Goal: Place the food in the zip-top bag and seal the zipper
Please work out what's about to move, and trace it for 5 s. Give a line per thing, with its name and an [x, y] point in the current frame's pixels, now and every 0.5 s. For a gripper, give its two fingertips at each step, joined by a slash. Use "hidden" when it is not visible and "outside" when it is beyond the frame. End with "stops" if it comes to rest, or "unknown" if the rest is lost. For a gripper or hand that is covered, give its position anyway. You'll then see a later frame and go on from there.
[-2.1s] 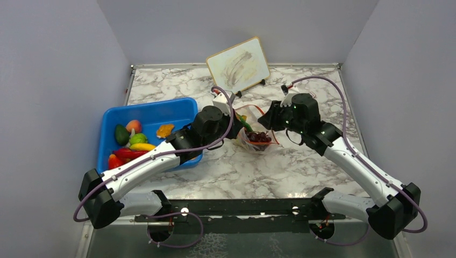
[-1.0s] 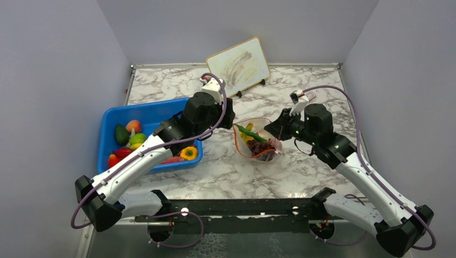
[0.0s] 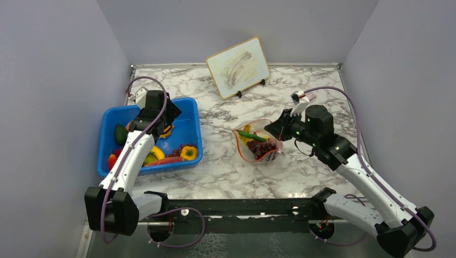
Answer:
lumpy orange food piece: [165, 131] [165, 131] [165, 131] [166, 130] [167, 130] [167, 129] [167, 130] [167, 131] [167, 131] [167, 123] [188, 109]
robot's left gripper: [163, 123]/[176, 111] [161, 137]/[166, 126] [158, 141]/[163, 128] [160, 138]/[164, 124] [161, 135]/[165, 124] [161, 135]/[166, 122] [162, 132]/[166, 123] [161, 135]/[164, 128] [160, 130]/[160, 130] [156, 125]/[157, 125] [177, 103]/[178, 102]

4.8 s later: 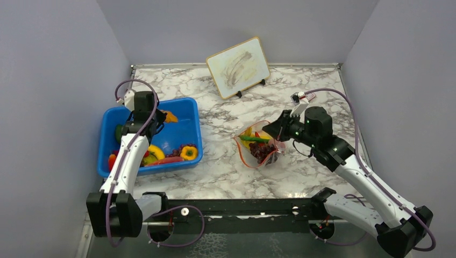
lumpy orange food piece: [168, 117] [212, 100] [241, 121] [252, 132] [247, 137] [250, 143] [251, 145] stops
smooth yellow fruit: [251, 136] [254, 135] [257, 134] [259, 133] [259, 133] [260, 133] stops
robot's left gripper: [161, 116]/[162, 115] [203, 97]/[203, 97] [231, 110]/[231, 110] [247, 129]/[248, 130] [239, 122]/[248, 126] [211, 104]/[228, 105] [169, 107]/[189, 99] [141, 124]/[155, 113] [120, 135]/[132, 122] [113, 140]/[126, 129] [111, 143]/[124, 132]

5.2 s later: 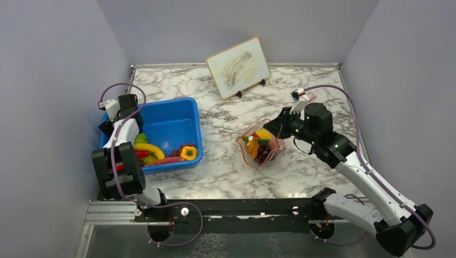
dark green avocado: hidden hidden hidden hidden hidden hidden [192, 110] [229, 120] [252, 137] [253, 142] [251, 153]
robot's left gripper: [112, 142]/[126, 130] [115, 142]/[128, 132] [117, 141]/[127, 133] [116, 137]/[126, 128] [124, 136]/[134, 127] [145, 125]/[155, 117] [183, 114]/[193, 112] [224, 120]/[232, 127] [245, 136]/[251, 146] [245, 136]/[252, 145] [242, 130]/[252, 145]

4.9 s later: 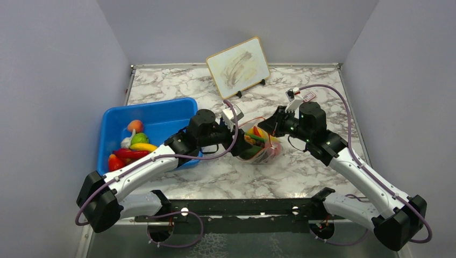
clear zip-top bag with red zipper: [258, 142] [256, 145] [254, 148] [252, 152] [250, 148] [249, 145] [246, 145] [244, 145] stops
lumpy orange food piece: [247, 143] [244, 148] [246, 153] [248, 159] [244, 154] [241, 150] [238, 149] [235, 148] stops
dark green avocado: [251, 152] [250, 157] [256, 159] [261, 161] [256, 158] [252, 155] [247, 157] [242, 158] stops
long green chili pepper: [254, 138] [252, 140] [250, 142] [249, 145] [245, 143] [242, 141] [240, 140] [238, 139] stops
dark purple grape bunch: [259, 151] [258, 149] hidden hidden hidden hidden hidden [244, 148] stops
smooth yellow fruit: [259, 133] [254, 135] [244, 145] [234, 154] [237, 146] [240, 139] [241, 136] [242, 134] stops
round pinkish-red fruit: [274, 148] [273, 148] [267, 145] [260, 143] [260, 141] [261, 140] [259, 143] [257, 146] stops
robot's left gripper: [243, 133]/[252, 145] [238, 125]/[246, 141] [239, 127]/[245, 146] [242, 127]/[249, 145] [242, 126]/[250, 141] [247, 133]/[247, 133] [244, 132]/[244, 132] [237, 126]/[238, 126] stops
robot's right gripper: [259, 124]/[259, 124] [256, 129]/[257, 129] [252, 135]/[253, 134] [250, 131]/[251, 131] [250, 125]/[251, 125] [251, 122]/[254, 121] [267, 144]/[273, 131] [264, 159]/[266, 146] [261, 157]/[263, 146] [257, 154]/[258, 144] [256, 151]/[256, 149]

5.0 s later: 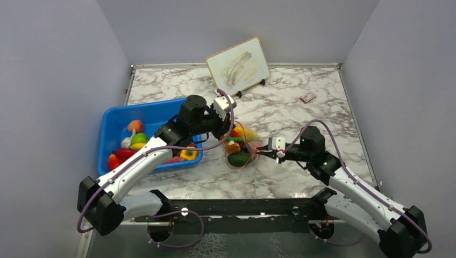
lumpy orange food piece: [233, 148] [227, 145] [227, 145] [227, 147] [228, 149] [229, 151] [230, 155] stops
dark green avocado: [239, 159] [239, 144] [239, 143] [239, 145] [239, 149] [238, 150] [235, 149] [232, 149] stops
dark purple grape bunch: [244, 148] [249, 154] [249, 155] [250, 155] [250, 155] [251, 154] [251, 154] [249, 155] stops
smooth yellow fruit: [244, 133] [252, 143] stops
round pinkish-red fruit: [255, 147] [264, 152] stops
robot's left gripper: [235, 125]/[236, 126] [226, 108]/[234, 127] [247, 123]/[246, 148] [256, 122]/[256, 145] [256, 126]/[255, 143] [255, 133]/[255, 137] [253, 138]/[253, 138] [253, 140]/[253, 140] [254, 129]/[255, 141] [257, 128]/[258, 139] [258, 131]/[258, 138]
robot's right gripper: [256, 151]/[256, 149] [256, 134]/[257, 133] [256, 135]/[256, 133] [256, 135]/[256, 134] [258, 137]/[258, 135] [258, 136]/[259, 135] [258, 146]/[263, 132] [257, 137]/[258, 134] [256, 137]/[256, 136] stops

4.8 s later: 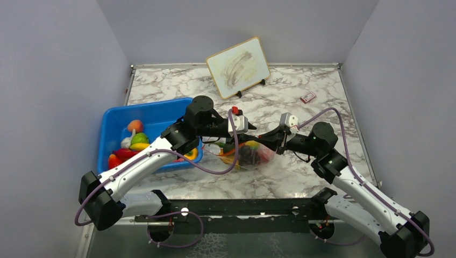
clear zip-top bag with red zipper: [245, 152] [245, 152] [245, 152] [246, 153] [246, 153] [247, 153] [247, 151] [251, 150] [254, 150] [248, 156] [246, 159]
lumpy orange food piece: [229, 158] [229, 158] [229, 158] [229, 157] [229, 157] [231, 158] [234, 158] [240, 158] [240, 158] [231, 159] [228, 158]
dark green avocado: [230, 147] [231, 147] [231, 148] [231, 148] [232, 149] [233, 148] [237, 148] [241, 146] [241, 147] [240, 152] [240, 156]
dark purple grape bunch: [247, 155] [247, 155] [247, 155] [247, 155] [247, 155] [249, 153] [249, 151] [254, 150] [255, 151] [249, 160] [247, 165]
round pinkish-red fruit: [265, 154] [265, 154] [265, 154] [266, 154] [266, 155] [267, 153] [265, 152] [270, 148] [271, 150] [263, 160] [259, 165]
robot's left gripper: [258, 130]/[258, 138] [259, 133]/[259, 138] [257, 139]/[257, 139] [255, 141]/[255, 141] [252, 141]/[252, 141] [246, 140]/[246, 141] [238, 141]/[238, 142] [232, 143]/[232, 144] [227, 144]/[227, 145] [222, 148]/[222, 149] [226, 147]/[226, 147]
robot's right gripper: [255, 138]/[255, 137] [254, 138]/[255, 137] [255, 140]/[255, 139] [256, 141]/[257, 140] [258, 139]/[259, 138] [263, 134]/[264, 133] [268, 130]/[269, 130] [276, 126]/[277, 126] [287, 124]/[288, 124] [275, 134]/[279, 129] [260, 155]/[261, 143]

